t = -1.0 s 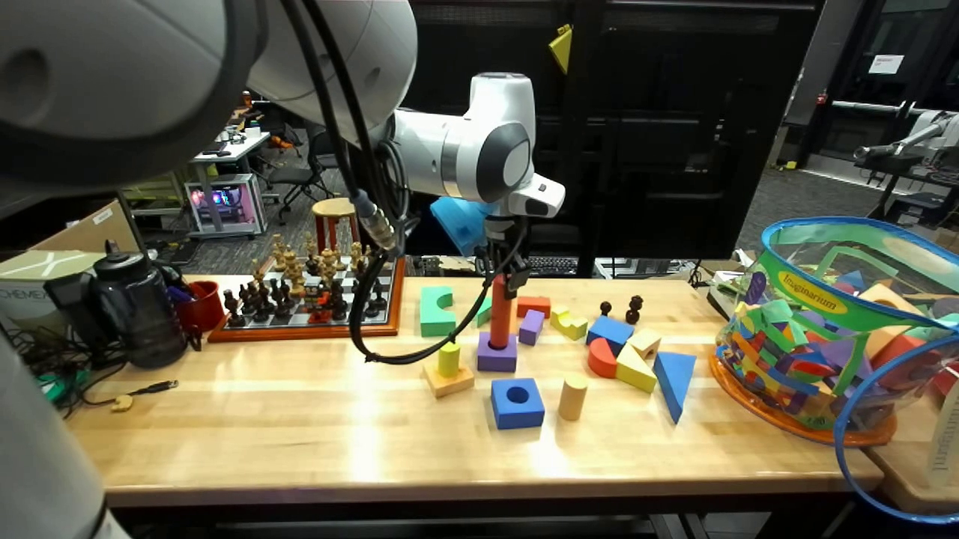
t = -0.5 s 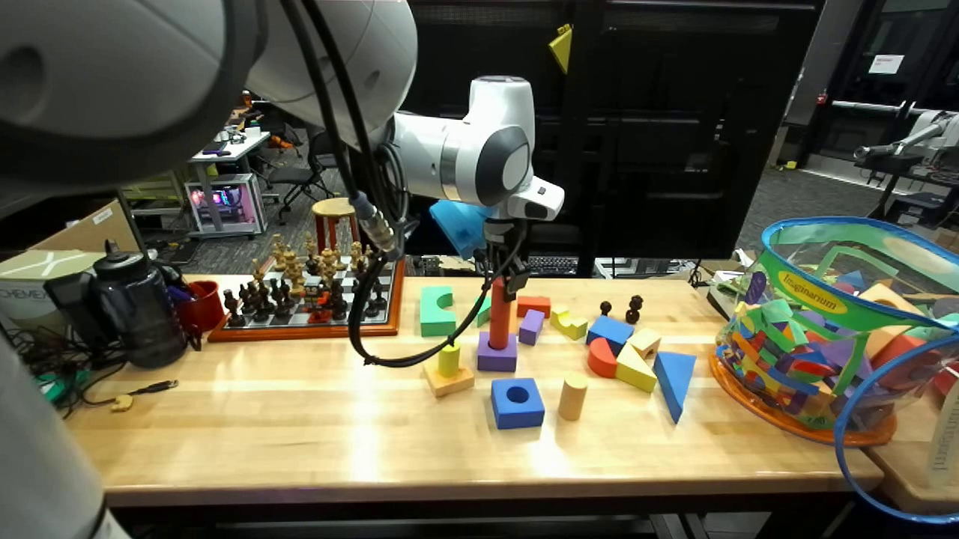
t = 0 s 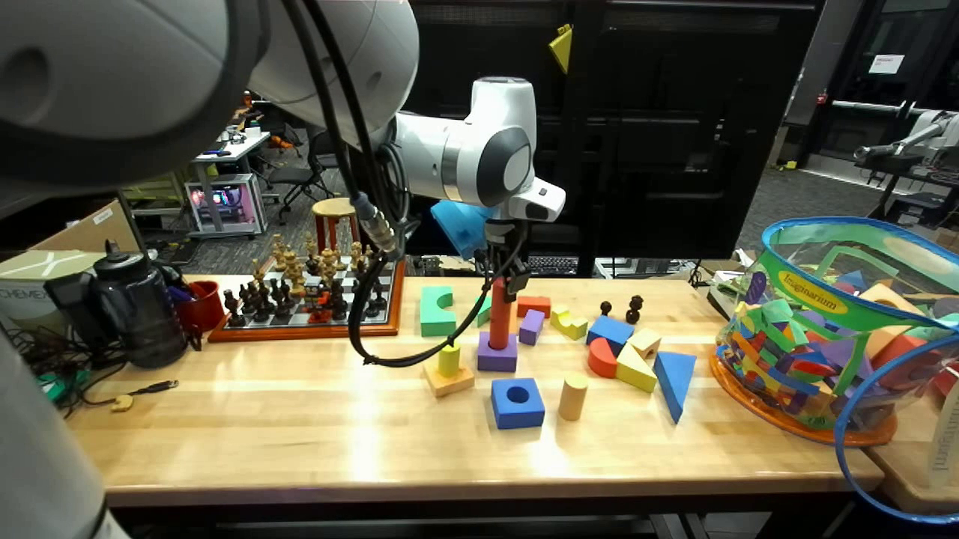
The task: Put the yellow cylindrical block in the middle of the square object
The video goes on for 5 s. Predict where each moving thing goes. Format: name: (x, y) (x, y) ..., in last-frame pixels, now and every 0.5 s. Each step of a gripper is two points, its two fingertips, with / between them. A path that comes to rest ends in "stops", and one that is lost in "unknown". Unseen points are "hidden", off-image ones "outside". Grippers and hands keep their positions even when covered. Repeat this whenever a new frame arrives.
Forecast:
gripper: (510, 301)/(501, 289) (511, 300)/(503, 289) (513, 298)/(506, 288) (510, 311)/(503, 301) (508, 314)/(501, 302) (514, 332)/(500, 310) (520, 329)/(502, 303) (525, 302)/(505, 275) (528, 265)/(507, 234) (553, 247)/(532, 208) (574, 251)/(555, 204)

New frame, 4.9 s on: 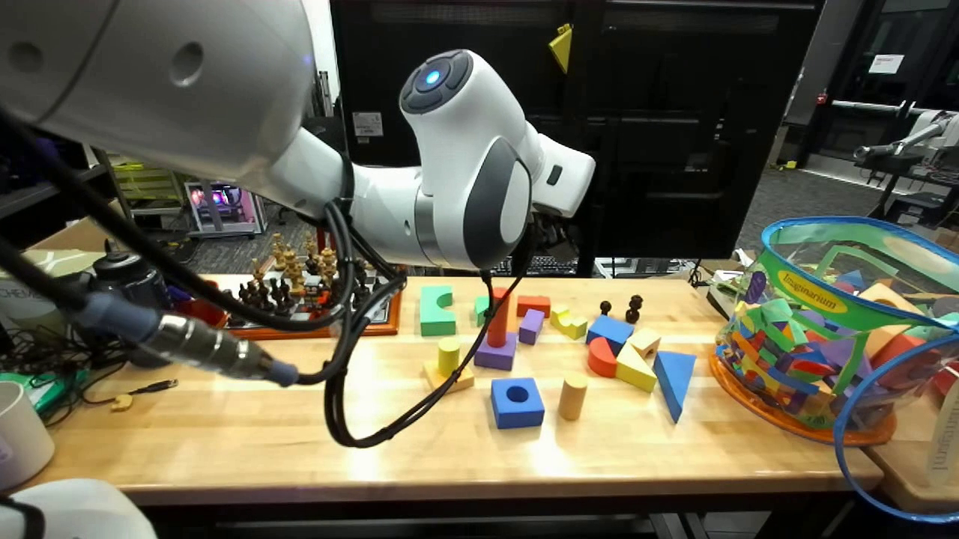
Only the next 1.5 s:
gripper: (572, 251)/(553, 205) (579, 241)/(559, 190) (570, 224)/(546, 172) (571, 228)/(547, 177)

